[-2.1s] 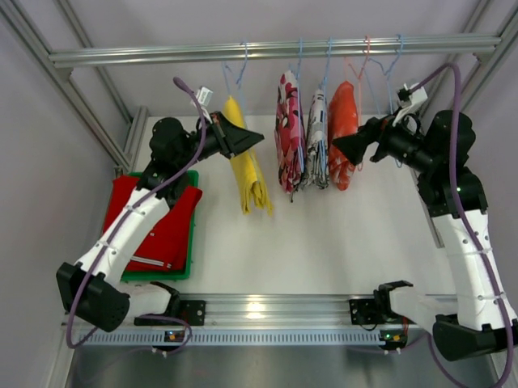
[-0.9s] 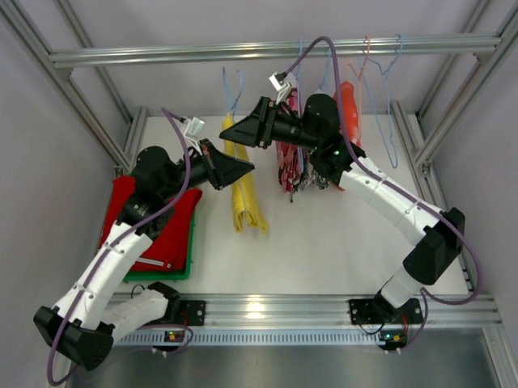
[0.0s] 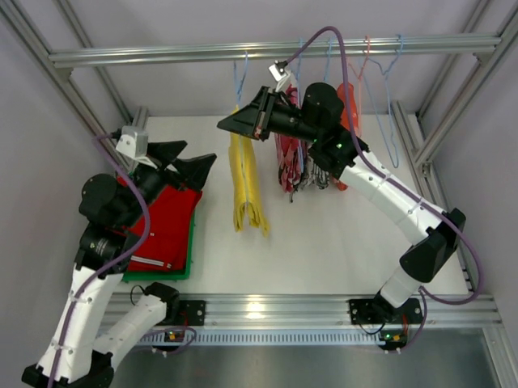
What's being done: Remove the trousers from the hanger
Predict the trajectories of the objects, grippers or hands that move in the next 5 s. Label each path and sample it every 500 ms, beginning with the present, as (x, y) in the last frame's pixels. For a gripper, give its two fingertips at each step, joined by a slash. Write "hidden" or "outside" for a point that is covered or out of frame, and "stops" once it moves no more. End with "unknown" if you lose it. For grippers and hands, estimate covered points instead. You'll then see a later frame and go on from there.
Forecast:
yellow trousers: (246, 171) (248, 174) (241, 170) (242, 170) (239, 168) (243, 170) (231, 169) (219, 163) (183, 139) (132, 158) (90, 218)
light blue wire hanger: (242, 129) (247, 111) (240, 105) (239, 104) (238, 103) (237, 105) (240, 121) (239, 137) (239, 137) (242, 137) (251, 141)
robot's left gripper: (186, 142)/(214, 154) (184, 178)/(212, 201) (201, 169)/(223, 186) (204, 163)/(227, 183) (203, 158)/(226, 175) (213, 157)/(237, 174) (218, 161)/(220, 161) (203, 145)/(206, 146) (173, 108)/(176, 108) (78, 120)/(83, 119) (65, 203)/(70, 201)
robot's right gripper: (219, 124)/(219, 124) (224, 102)/(224, 103) (219, 95)/(219, 96) (217, 94)/(218, 94) (215, 94)/(216, 95) (213, 97)/(213, 97) (216, 104)/(216, 104) (229, 140)/(229, 140) (232, 146)/(232, 146) (236, 155)/(237, 155) (249, 159)/(249, 159)

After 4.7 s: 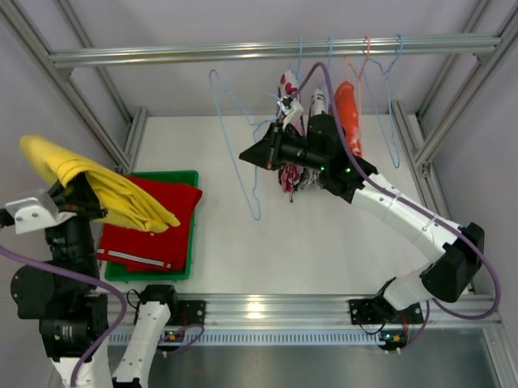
yellow trousers: (100, 188) (81, 244) (109, 243) (143, 229) (154, 228) stops
light blue wire hanger: (245, 137) (256, 144) (270, 145) (284, 139) (341, 116) (444, 135) (450, 153) (418, 164) (425, 135) (431, 119) (429, 112)
robot's left gripper: (70, 164)/(75, 163) (63, 227)/(68, 225) (119, 213)/(123, 213) (160, 196)/(164, 196) (152, 162)/(184, 167) (162, 153)/(191, 162) (168, 144)/(196, 151) (165, 140)/(193, 148) (160, 139)/(190, 148) stops
robot's right gripper: (241, 155)/(241, 155) (255, 164)/(255, 164) (266, 170)/(266, 170) (283, 170)/(283, 169) (334, 156)/(334, 156) (441, 173)/(442, 173) (426, 190)/(427, 190) (406, 179)/(406, 179) (410, 143)/(411, 143) (423, 125)/(424, 125) (427, 117)/(427, 117)

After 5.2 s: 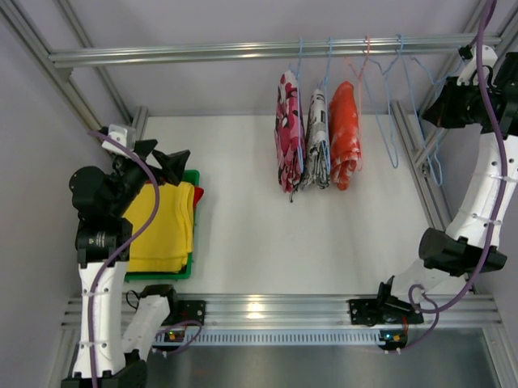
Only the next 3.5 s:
light blue wire hanger: (428, 111) (416, 93) (405, 88) (409, 97) (409, 99) (408, 99) (401, 100) (406, 99)
robot's left gripper: (157, 140)/(187, 150) (155, 145)/(186, 154) (154, 153)/(185, 160) (154, 153)/(185, 160) (153, 154)/(185, 160) (156, 156)/(186, 160) (154, 154)/(184, 154) (134, 169)/(168, 168)
robot's right gripper: (425, 116)/(425, 116) (410, 97)/(411, 97) (401, 93)/(401, 93) (396, 92)/(398, 92) (384, 93)/(407, 91) (386, 108)/(421, 102) (386, 148)/(422, 137) (375, 170)/(407, 161)

